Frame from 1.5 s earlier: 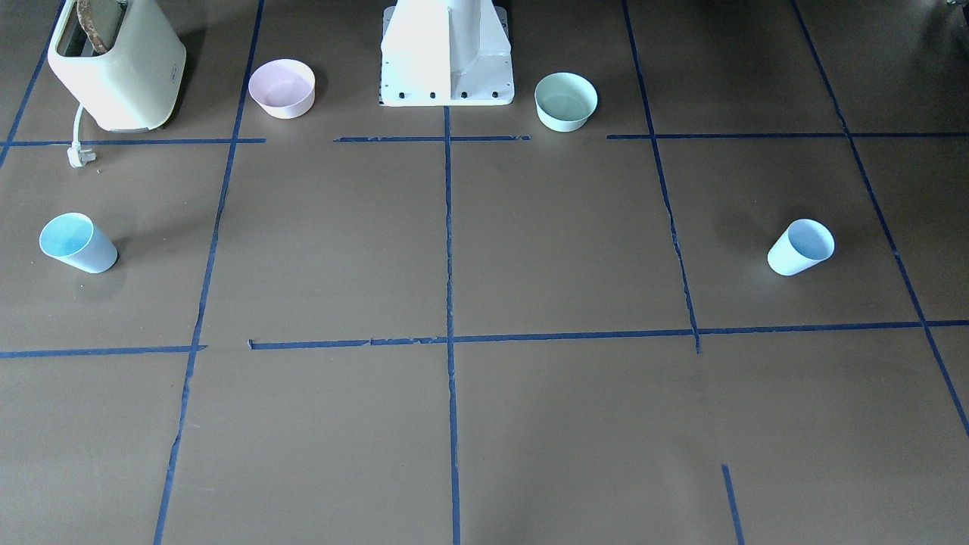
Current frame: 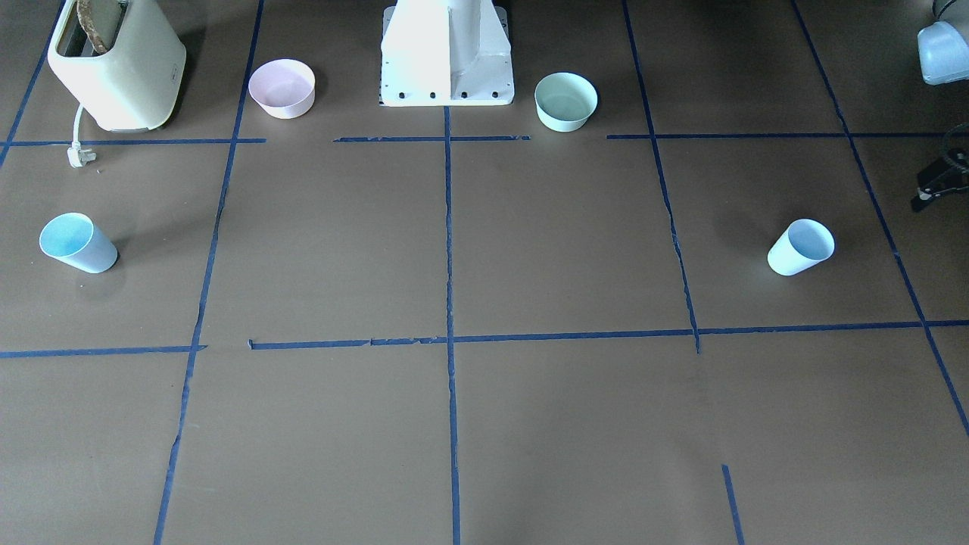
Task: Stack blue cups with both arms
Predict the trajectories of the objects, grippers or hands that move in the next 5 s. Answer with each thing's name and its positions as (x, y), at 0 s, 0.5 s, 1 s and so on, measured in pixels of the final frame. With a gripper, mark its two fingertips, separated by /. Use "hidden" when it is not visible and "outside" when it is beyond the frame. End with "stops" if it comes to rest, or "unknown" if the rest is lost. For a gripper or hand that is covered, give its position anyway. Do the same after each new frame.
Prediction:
light blue cup: (801, 247) (801, 247) (801, 247) (800, 246) (785, 241) (686, 240) (586, 239) (490, 238) (472, 233) (454, 229) (445, 227)
right gripper: (914, 210)/(967, 215) (876, 220)/(926, 224) (837, 230)/(882, 232) (808, 239)/(843, 240) (802, 242)/(811, 243) (703, 240)/(712, 241) (604, 237)/(612, 239) (508, 234)/(516, 236) (489, 217)/(518, 218) (469, 200)/(520, 201) (556, 187)/(618, 194)

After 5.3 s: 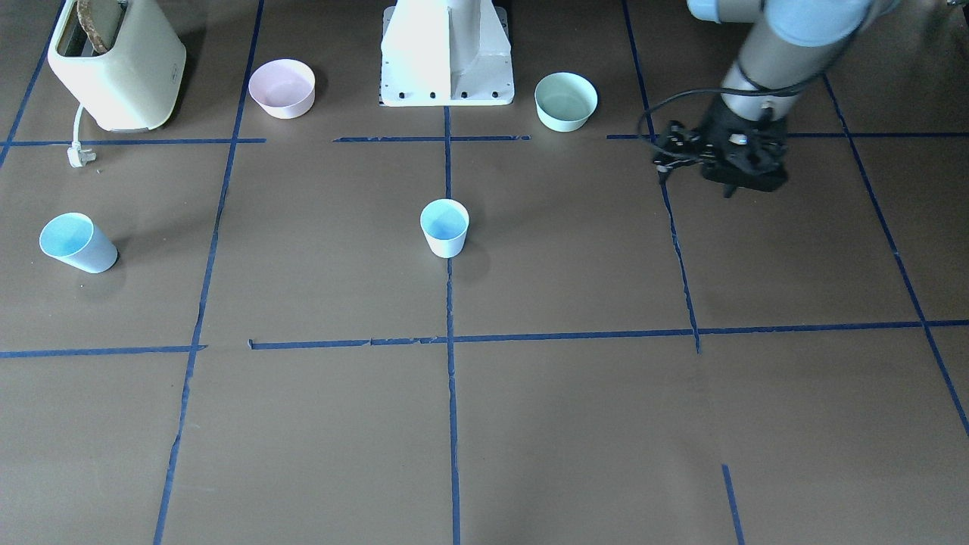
light blue cup: (77, 242) (77, 242) (77, 242) (77, 242) (77, 242) (77, 242) (77, 242) (112, 236) (224, 218) (336, 200) (400, 191)
left gripper: outside outside outside outside (35, 232)/(0, 239) (59, 238)/(3, 246) (67, 243)/(23, 248) (100, 239)/(77, 241) (210, 218)/(193, 220) (320, 198)/(310, 200) (384, 188)/(376, 191)

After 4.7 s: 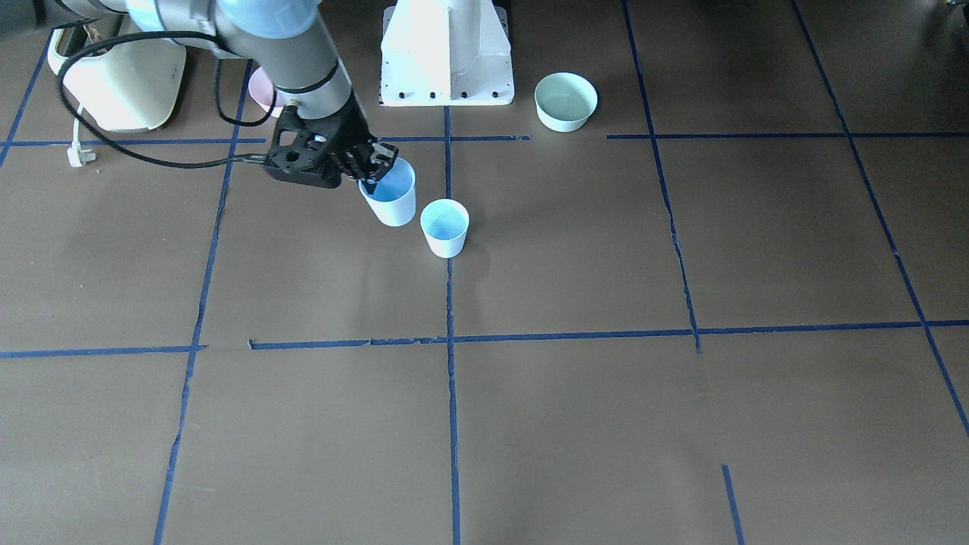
light blue cup: (389, 191) (410, 192) (431, 193) (442, 199) (443, 209) (443, 219) stops
left gripper: (372, 188)/(365, 191) (394, 188)/(387, 191) (416, 188)/(408, 191) (409, 198)/(391, 202) (372, 219)/(333, 226) (335, 241)/(274, 249) (180, 248)/(127, 256) (39, 248)/(0, 256) outside outside outside

